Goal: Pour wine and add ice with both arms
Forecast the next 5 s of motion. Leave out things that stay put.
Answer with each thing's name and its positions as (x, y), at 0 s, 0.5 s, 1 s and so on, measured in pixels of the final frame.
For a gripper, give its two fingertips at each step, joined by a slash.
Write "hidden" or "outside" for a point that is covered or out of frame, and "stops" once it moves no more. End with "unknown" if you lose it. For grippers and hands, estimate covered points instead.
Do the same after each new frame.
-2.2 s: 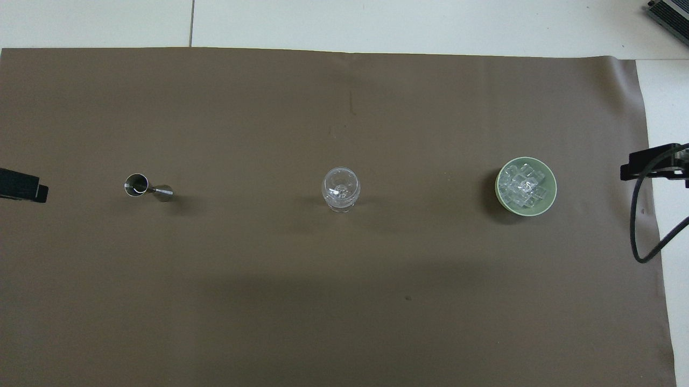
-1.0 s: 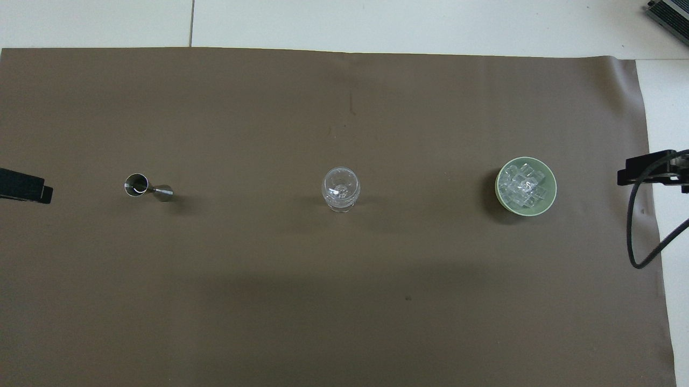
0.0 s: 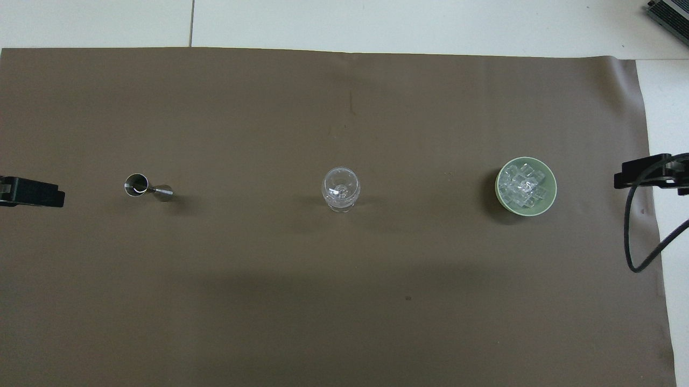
robot's left gripper: (60, 199)/outside (68, 207)/(5, 203) (72, 209)/(10, 205) (78, 201)/(20, 199) (74, 171)/(27, 179) (77, 162)/(40, 182) (94, 166)/(67, 195) (106, 159)/(92, 197) (108, 157)/(102, 197) (113, 160)/(114, 199) (135, 171)/(139, 208)

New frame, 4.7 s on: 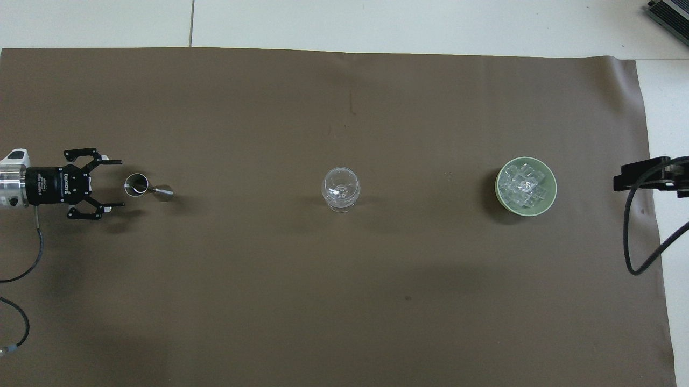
steel jigger: (149, 188) (149, 188) (149, 188) (149, 188) (149, 188) (149, 188) (147, 184) (144, 184) (149, 169) (182, 156) (228, 144)
robot's left gripper: (125, 165)/(128, 203) (137, 171)/(142, 208) (135, 173)/(142, 209) (138, 169)/(146, 206) (146, 168)/(152, 204) (153, 175)/(156, 194) (153, 178)/(155, 186) (149, 177)/(151, 186) (158, 164)/(160, 174) (194, 151)/(195, 161) (240, 136)/(242, 147)

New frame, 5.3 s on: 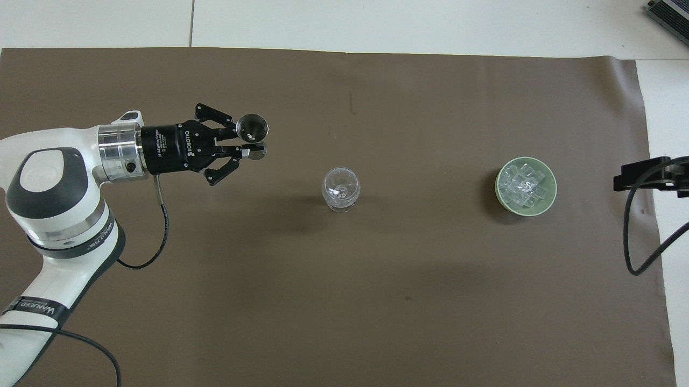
steel jigger: (254, 137) (295, 141) (312, 157) (308, 163) (313, 169) (308, 168) (307, 166) (310, 159) stops
robot's left gripper: (261, 130)/(263, 141) (295, 138)/(297, 149) (312, 149)/(313, 161) (311, 153)/(312, 164) (312, 158)/(311, 168) (306, 156)/(305, 166) (306, 151)/(304, 161) (304, 146)/(302, 156) stops

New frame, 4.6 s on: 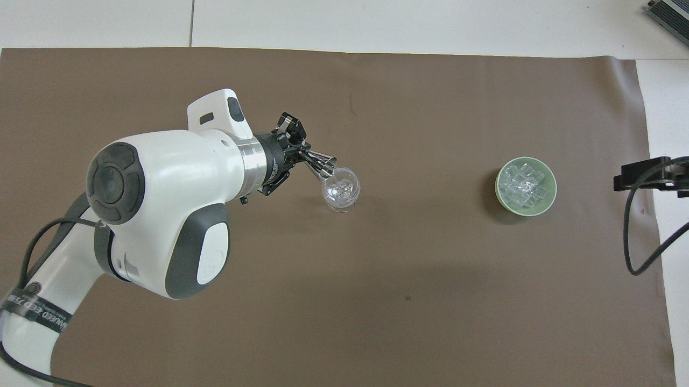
steel jigger: (309, 156) (308, 154) (311, 149) (313, 146) (317, 146) (320, 145) (324, 146) (325, 145) (316, 141) (297, 129) (266, 108)
robot's left gripper: (303, 144)/(299, 153) (306, 142)/(302, 152) (310, 140)/(304, 149) (312, 137)/(306, 146) (314, 135)/(307, 143) (316, 135)/(308, 142) (318, 135)/(310, 142) (321, 133)/(313, 141) (310, 129)/(304, 138) (298, 121)/(296, 132) (261, 99)/(264, 110)
robot's right gripper: (679, 189)/(620, 183) (679, 189)/(620, 183) (679, 189)/(620, 183) (679, 189)/(620, 183) (679, 189)/(620, 183) (682, 192)/(623, 186) (680, 192)/(621, 186) (679, 192)/(620, 186) (674, 191)/(614, 186) (652, 184)/(594, 181) (599, 173)/(550, 180)

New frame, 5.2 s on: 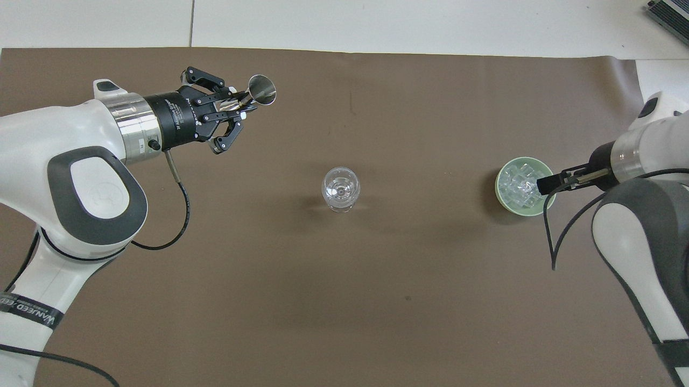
steel jigger: (249, 98) (215, 92) (195, 107) (179, 136) (169, 161) (153, 179) (148, 180) stops
robot's left gripper: (247, 93)/(252, 104) (212, 91)/(218, 100) (195, 105)/(200, 113) (183, 132)/(187, 141) (175, 158)/(177, 166) (160, 175)/(162, 184) (151, 174)/(153, 182) (154, 176)/(156, 184) (156, 177)/(158, 185) (156, 177)/(158, 186) (149, 168)/(156, 196)
robot's right gripper: (587, 173)/(541, 185) (558, 171)/(522, 192) (545, 173)/(512, 194) (537, 179)/(511, 196) (533, 184)/(517, 195) (529, 187)/(521, 192) (534, 182)/(526, 186) (538, 175)/(529, 178) (513, 176)/(503, 179) (476, 169)/(466, 170) (432, 171)/(421, 170)

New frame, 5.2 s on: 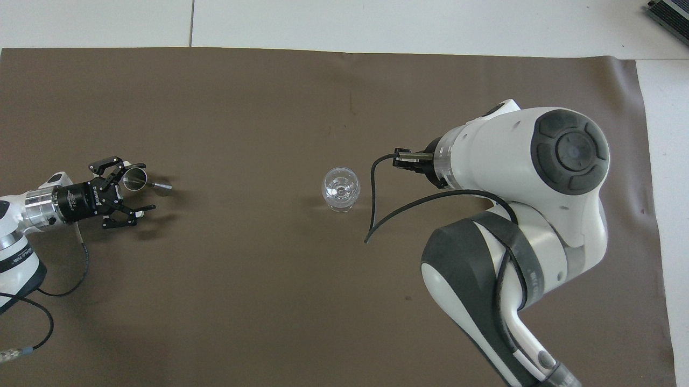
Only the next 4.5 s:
robot's left gripper: (143, 166)/(152, 203) (121, 172)/(130, 210) (96, 169)/(104, 210) (65, 163)/(72, 207) (26, 151)/(28, 199) (20, 141)/(5, 191) (46, 141)/(3, 180) (25, 141)/outside (16, 155)/outside (30, 190)/outside
robot's right gripper: (419, 165)/(408, 163) (364, 166)/(353, 163) (348, 179)/(337, 176) (343, 183)/(333, 180) (341, 181)/(330, 178) (347, 182)/(322, 174) (361, 176)/(317, 163) (436, 156)/(389, 139) (515, 152)/(465, 139) (582, 157)/(528, 147)

